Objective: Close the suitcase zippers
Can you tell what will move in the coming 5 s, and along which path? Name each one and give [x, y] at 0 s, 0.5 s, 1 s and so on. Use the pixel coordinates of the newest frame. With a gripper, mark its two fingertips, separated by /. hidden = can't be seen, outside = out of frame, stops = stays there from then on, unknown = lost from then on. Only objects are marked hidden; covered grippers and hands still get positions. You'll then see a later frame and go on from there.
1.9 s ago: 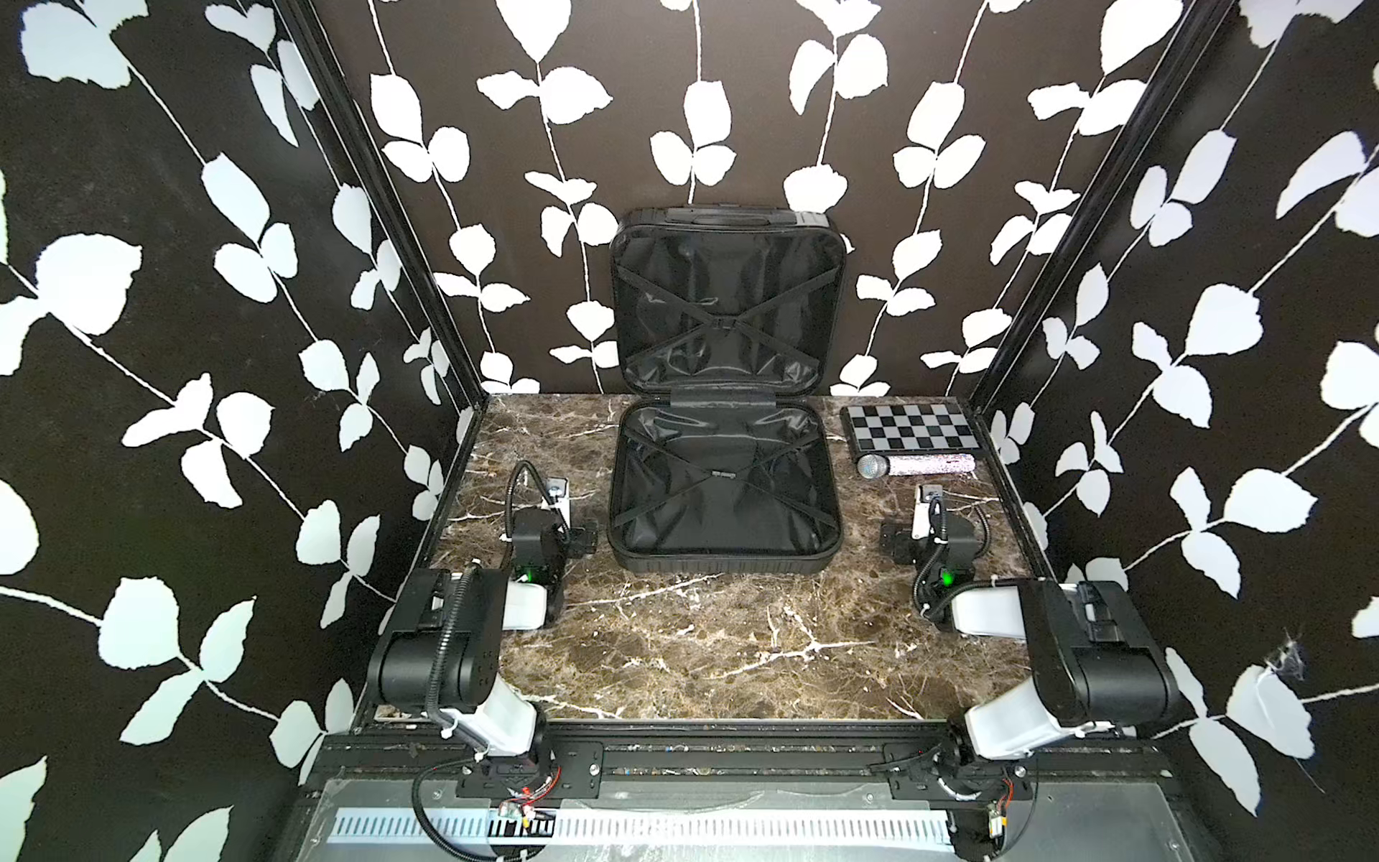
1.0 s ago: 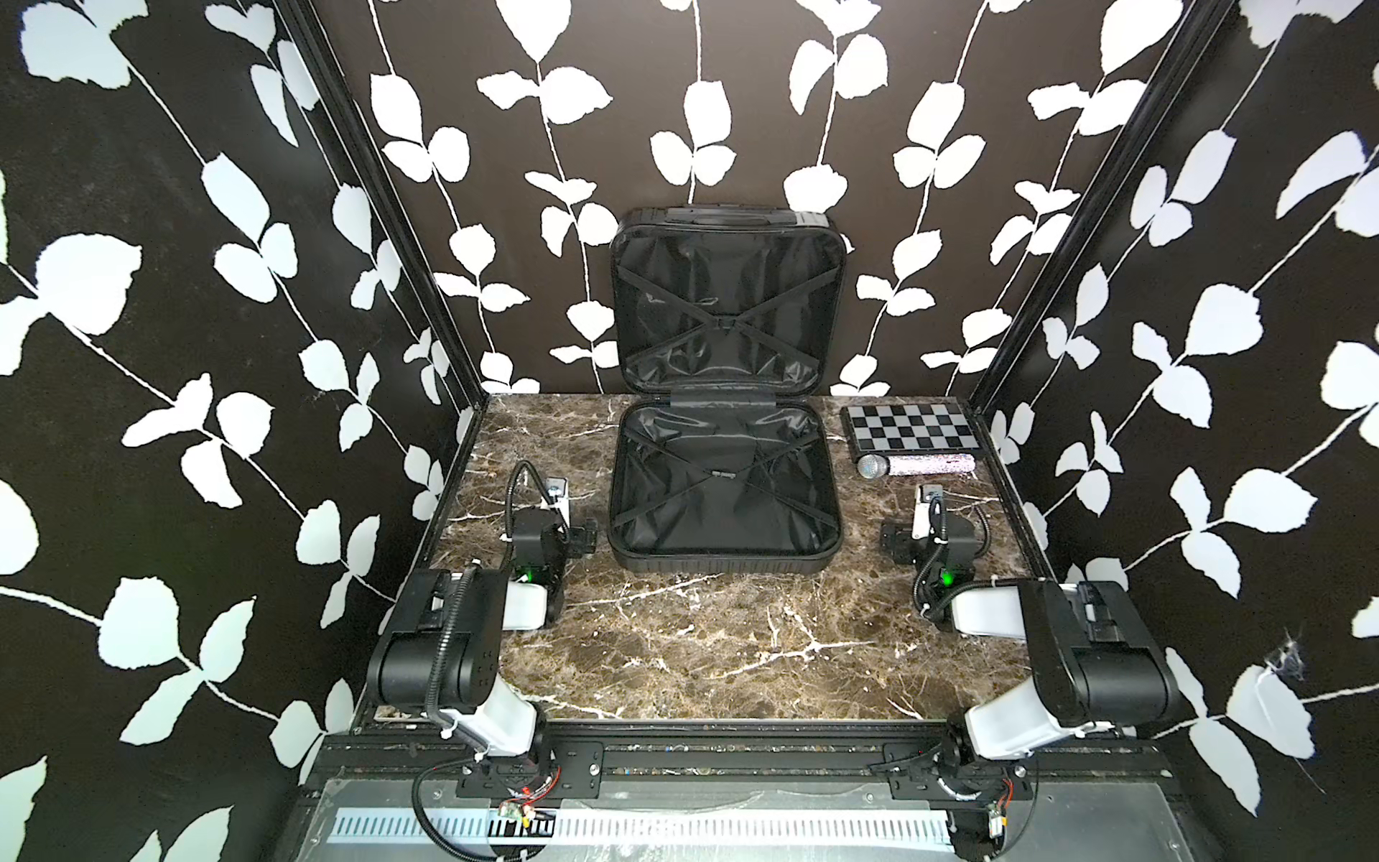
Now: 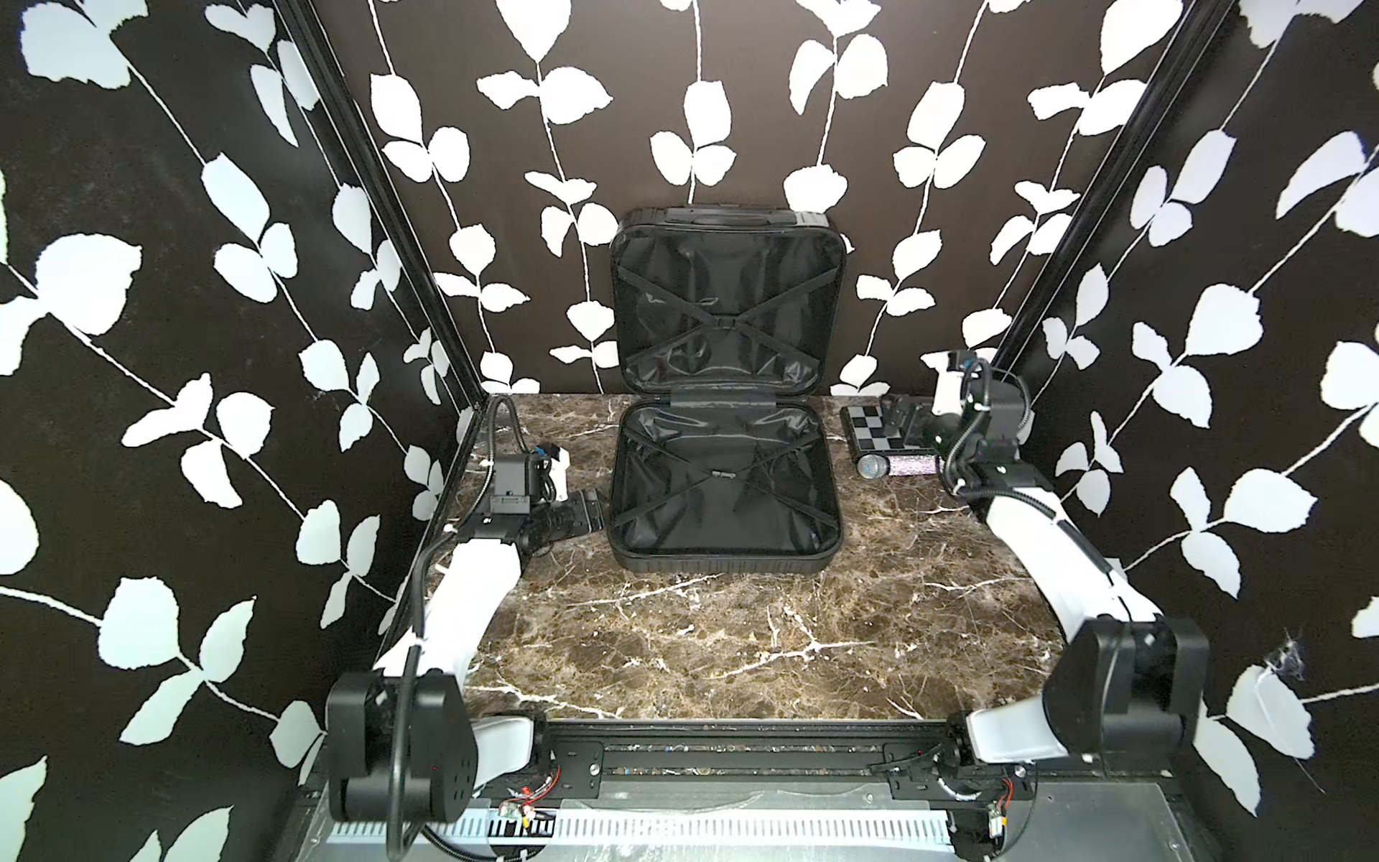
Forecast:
black hard-shell suitcase: [726, 392] [726, 392] [728, 392] [728, 392] [729, 392] [731, 396] [734, 414] [731, 456] [722, 476] [716, 477] [704, 473]
right gripper: [879, 418]/[881, 401] [852, 358]/[852, 340] [839, 340]/[839, 322] [833, 334]/[833, 317] [833, 333]/[833, 318] [841, 346]/[842, 331] [846, 395]/[848, 378] [854, 476]/[854, 459] [857, 533]/[855, 516] [846, 558]/[844, 541] [805, 570]/[803, 554]

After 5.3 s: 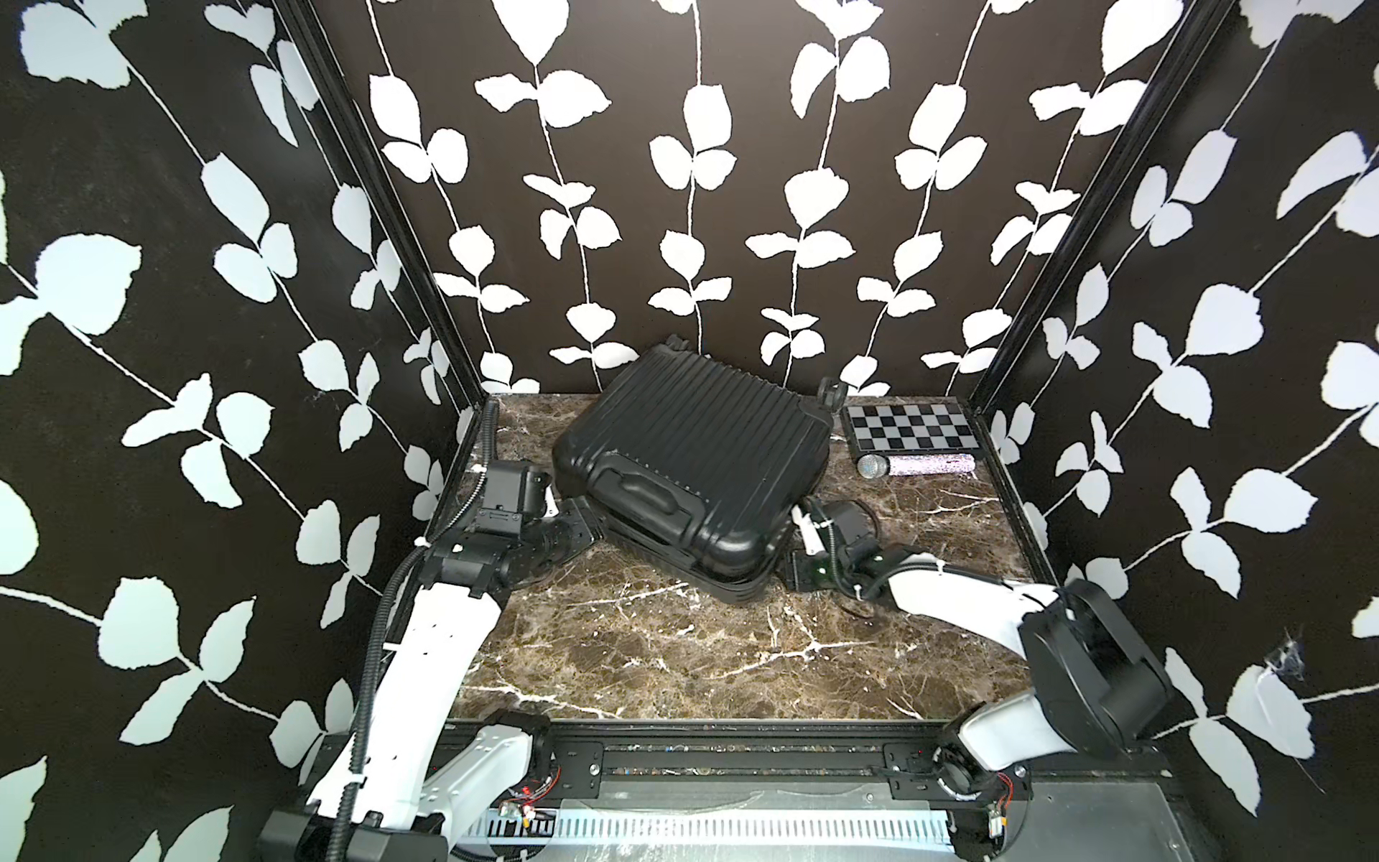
black hard-shell suitcase: [696, 470] [676, 458] [674, 457] [671, 458] [672, 466] [674, 475] [674, 478] stops
left gripper: [597, 517]/[603, 532] [604, 491]/[611, 506] [610, 463]/[616, 476] [604, 462]/[610, 475] [595, 451]/[600, 465] [592, 437]/[594, 452] [595, 432]/[595, 447] [595, 433]/[595, 448] [595, 433]/[595, 448] [593, 437]/[593, 452] [589, 448]/[590, 463]
right gripper: [778, 578]/[776, 562] [737, 570]/[735, 555] [737, 565]/[735, 550] [791, 558]/[790, 542] [826, 562]/[826, 544] [831, 578]/[829, 562] [807, 582]/[807, 565] [784, 573]/[788, 557] [778, 575]/[783, 562] stops

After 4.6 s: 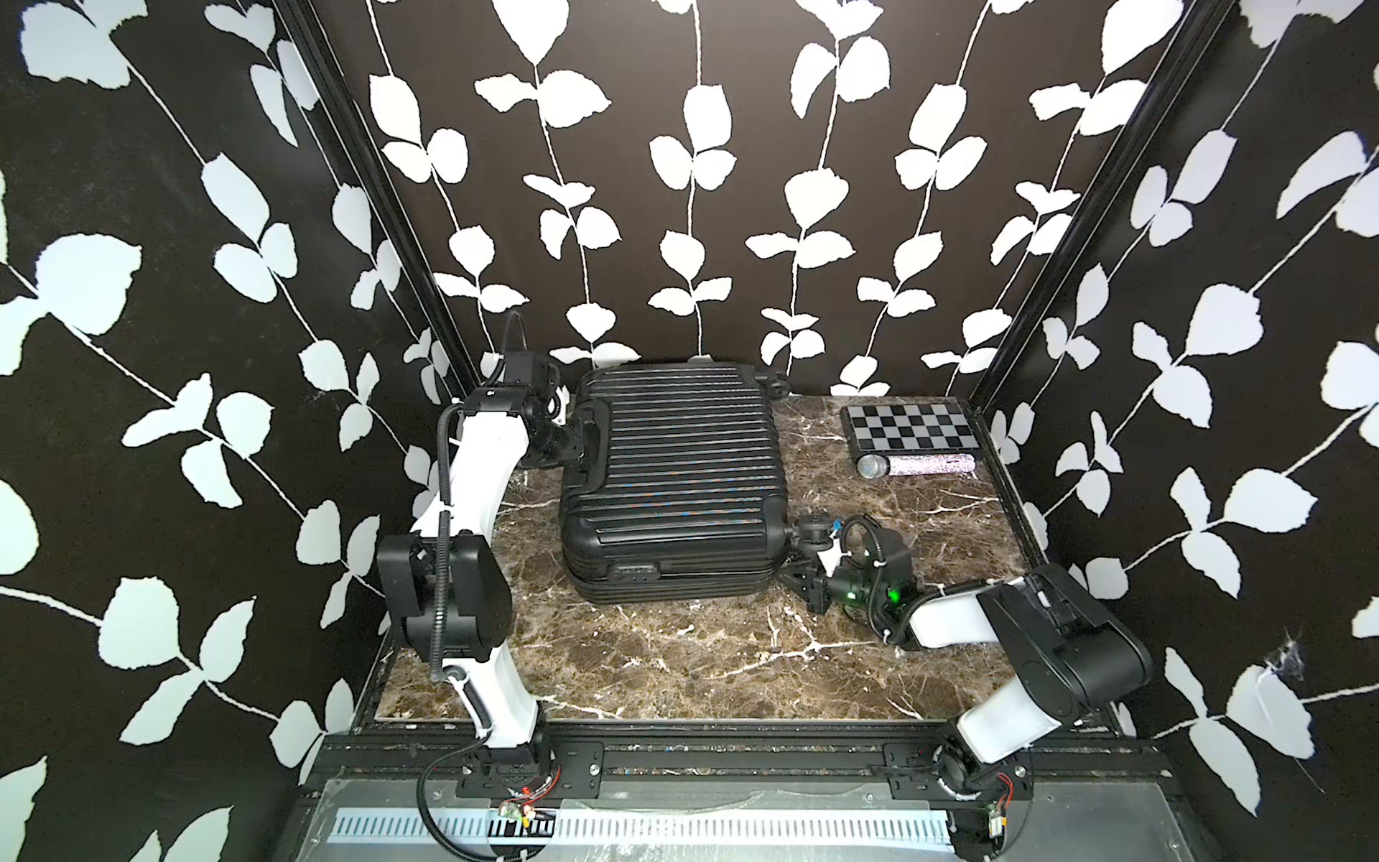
left gripper: [593, 437]/[593, 453] [588, 450]/[589, 465] [584, 462]/[586, 477] [582, 469]/[584, 484] [582, 471]/[585, 486] [589, 475]/[593, 490] [598, 472]/[603, 487] [597, 471]/[601, 486] [603, 455]/[605, 471] [628, 435]/[625, 450] [698, 456]/[688, 467]
right gripper: [776, 578]/[780, 567] [775, 583]/[779, 573] [774, 589]/[778, 578] [772, 595]/[776, 584] [774, 589]/[778, 578] [789, 560]/[791, 550] [799, 547]/[801, 536] [798, 560]/[800, 550] [792, 573]/[794, 562] [772, 584]/[774, 574] [777, 576]/[779, 565]

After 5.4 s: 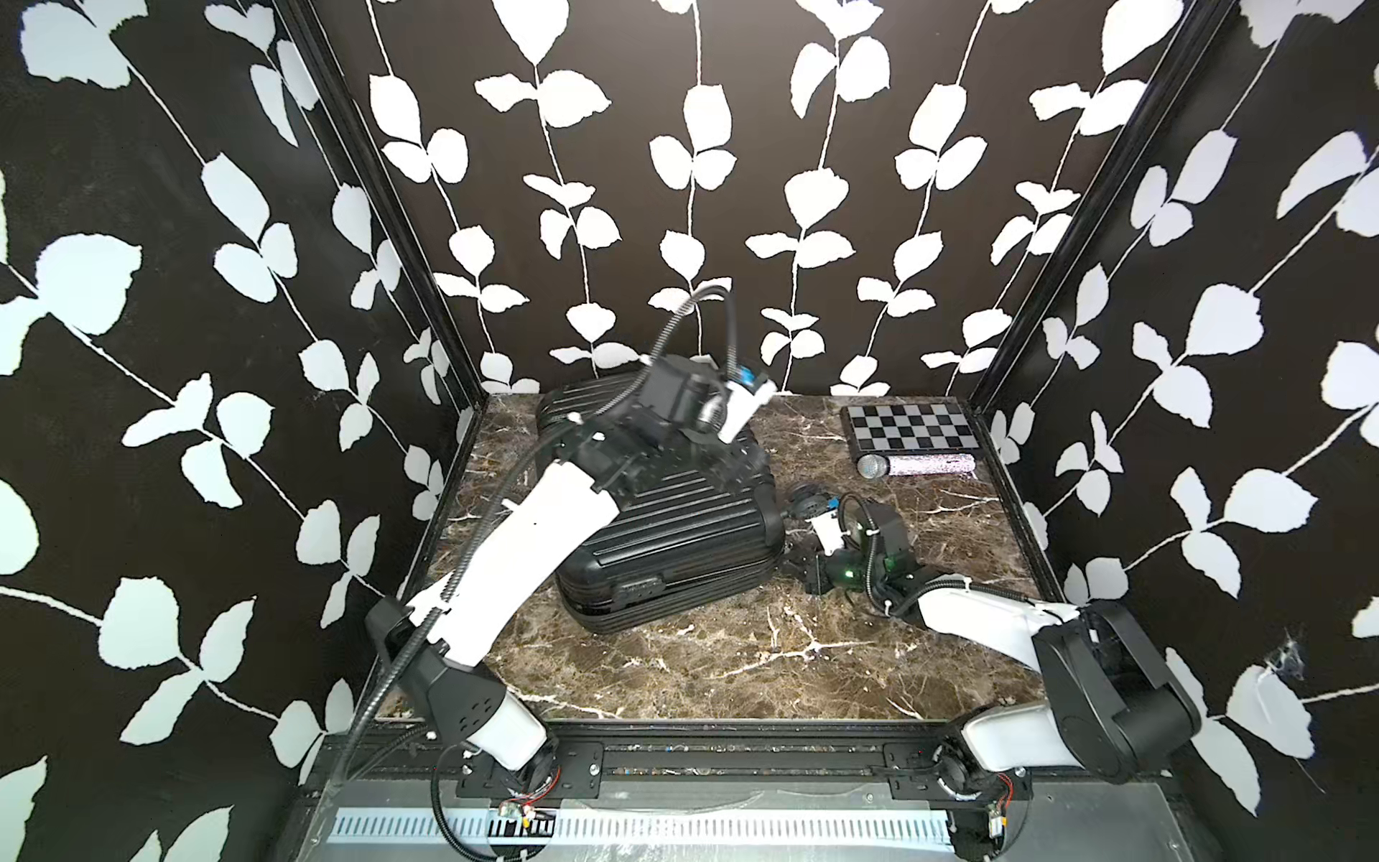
black hard-shell suitcase: [659, 493] [659, 493] [660, 493] [662, 492] [660, 488] [659, 483] [660, 480] [658, 482] [645, 488] [632, 489] [625, 489]
left gripper: [754, 472]/[739, 481] [801, 500]/[785, 511] [811, 500]/[796, 513] [817, 495]/[802, 508] [820, 482]/[805, 496] [823, 464]/[810, 479] [826, 444]/[813, 459] [822, 429]/[808, 443] [805, 420]/[790, 431] [785, 407]/[770, 419] [771, 399]/[756, 411]
right gripper: [780, 569]/[782, 558] [780, 569]/[782, 558] [780, 569]/[782, 558] [779, 567]/[781, 556] [778, 558]/[780, 548] [771, 558]/[773, 548] [757, 565]/[760, 555] [738, 582]/[742, 571] [720, 600]/[724, 589] stops

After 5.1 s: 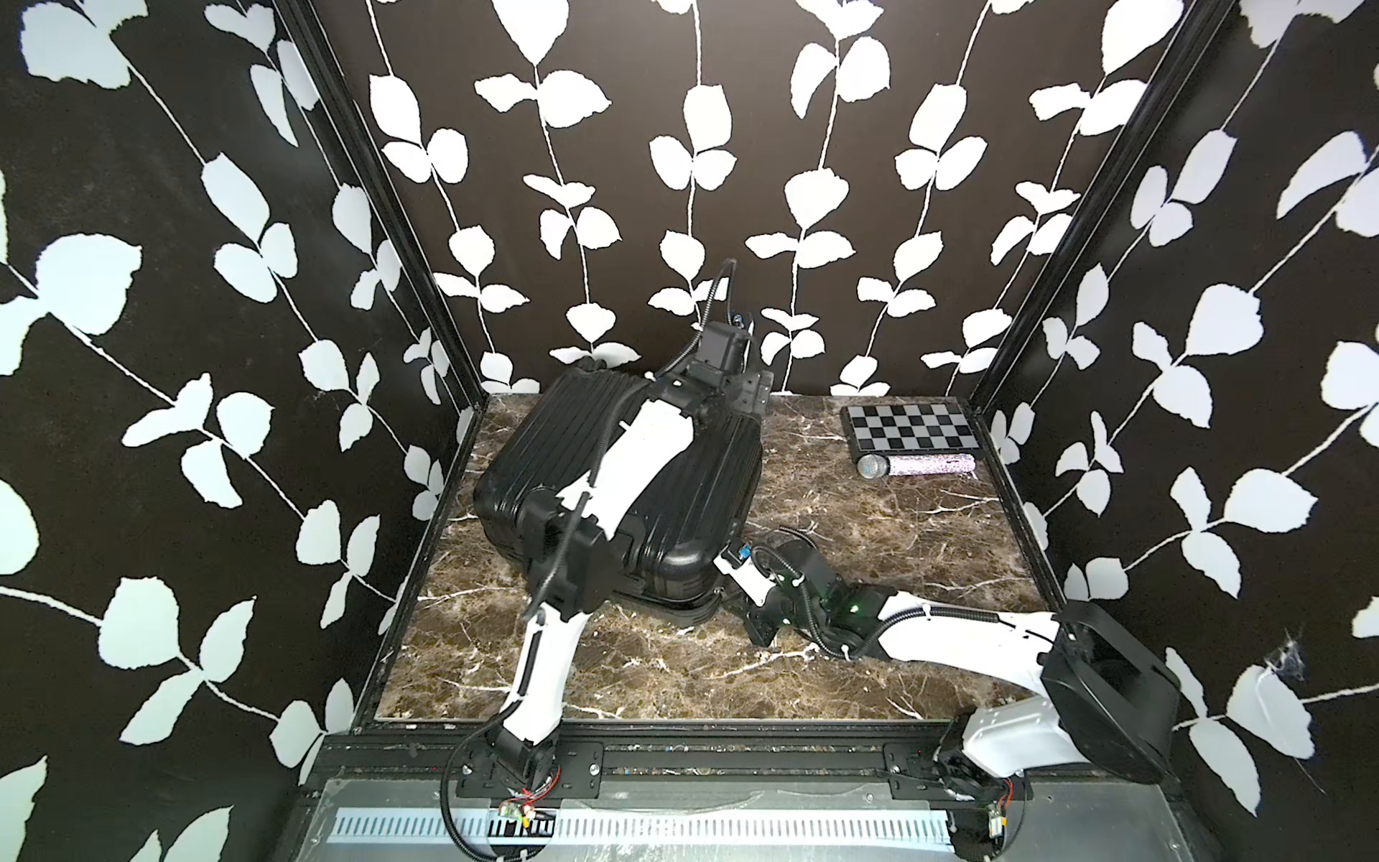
black hard-shell suitcase: [623, 489] [636, 484] [642, 483] [642, 483] [642, 483] [649, 481] [661, 478] stops
left gripper: [767, 397]/[752, 409] [694, 454]/[678, 467] [642, 516]/[623, 526] [626, 540]/[607, 547] [621, 541]/[602, 547] [630, 540]/[611, 546] [654, 536]/[634, 543] [684, 532]/[666, 540] [710, 527]/[692, 536] stops
right gripper: [717, 601]/[722, 590] [739, 585]/[743, 574] [749, 579]/[754, 568] [752, 580]/[756, 569] [752, 580]/[756, 569] [759, 576]/[763, 565] stops

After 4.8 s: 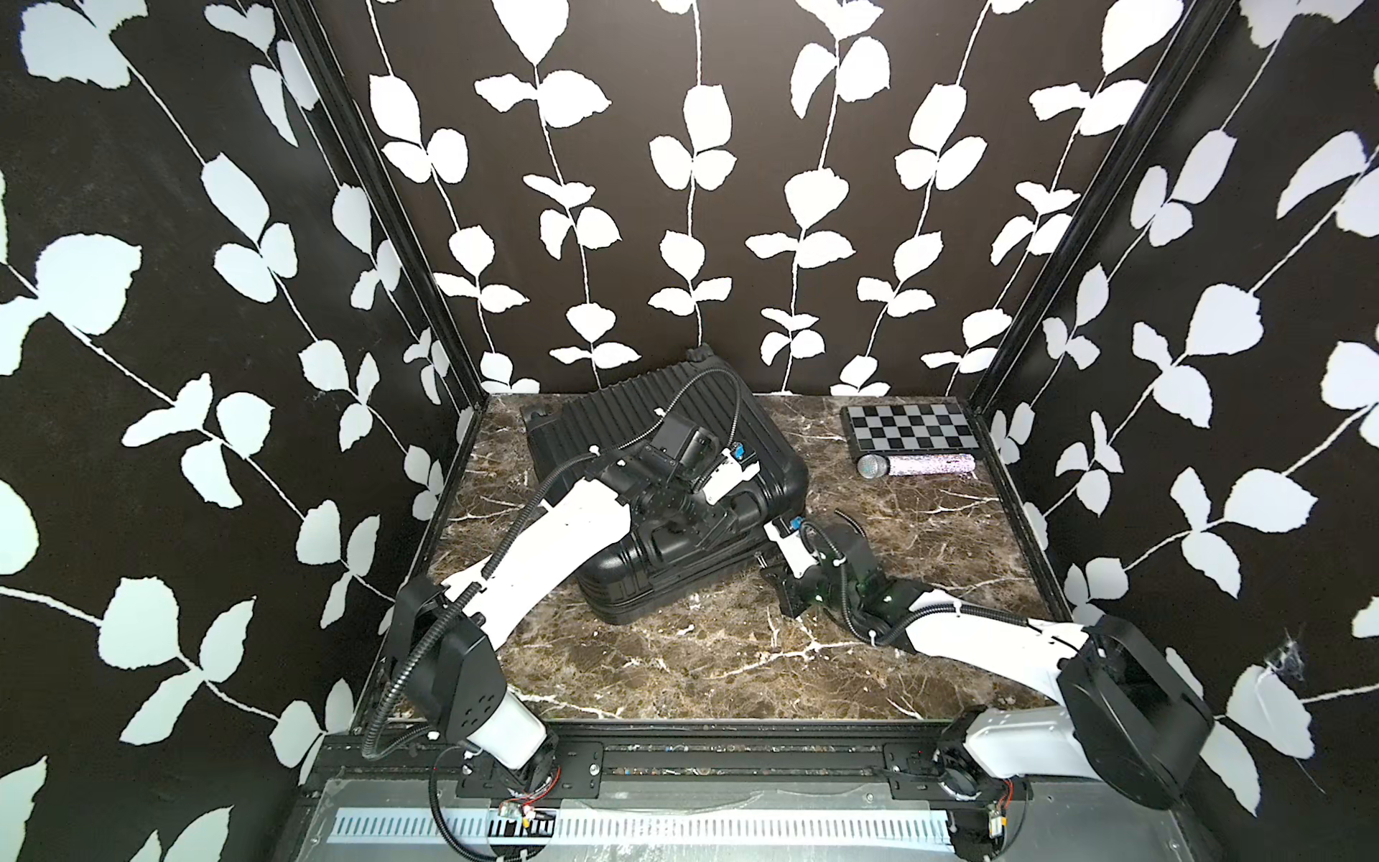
left gripper: [717, 522]/[700, 532] [713, 526]/[696, 537] [716, 524]/[699, 535] [726, 517]/[708, 528] [743, 501]/[727, 512] [761, 483]/[748, 496] [760, 477]/[748, 490] stops
right gripper: [758, 567]/[763, 556] [758, 567]/[763, 556] [758, 567]/[763, 556] [762, 563]/[766, 552] [761, 563]/[765, 552] [754, 567]/[758, 556] [745, 570]/[750, 559] [729, 588]/[733, 577] [714, 600]/[718, 590] [702, 603]/[707, 592] [696, 601]/[700, 590]

